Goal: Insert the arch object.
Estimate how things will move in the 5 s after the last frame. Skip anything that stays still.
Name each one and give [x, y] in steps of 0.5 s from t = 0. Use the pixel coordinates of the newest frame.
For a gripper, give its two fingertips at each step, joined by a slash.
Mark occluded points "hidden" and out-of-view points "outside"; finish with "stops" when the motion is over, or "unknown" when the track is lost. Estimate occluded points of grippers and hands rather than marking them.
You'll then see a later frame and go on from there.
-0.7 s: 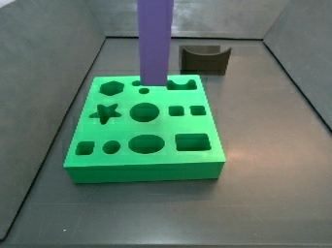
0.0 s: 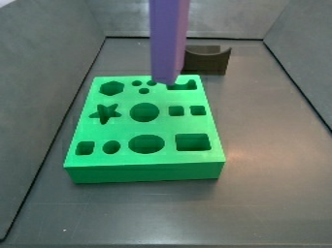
purple arch block: [168, 30] [178, 29] [188, 29] [192, 31] [187, 38] [185, 42] [185, 45] [184, 47] [185, 47] [188, 54] [184, 66]
gripper: outside outside outside [213, 2]/outside [206, 17]/[199, 10] [204, 22]/[199, 14] [203, 28]/[200, 20] [205, 28]/[202, 20] [205, 29]/[202, 21] [209, 35]/[205, 27] [199, 50]/[196, 41]

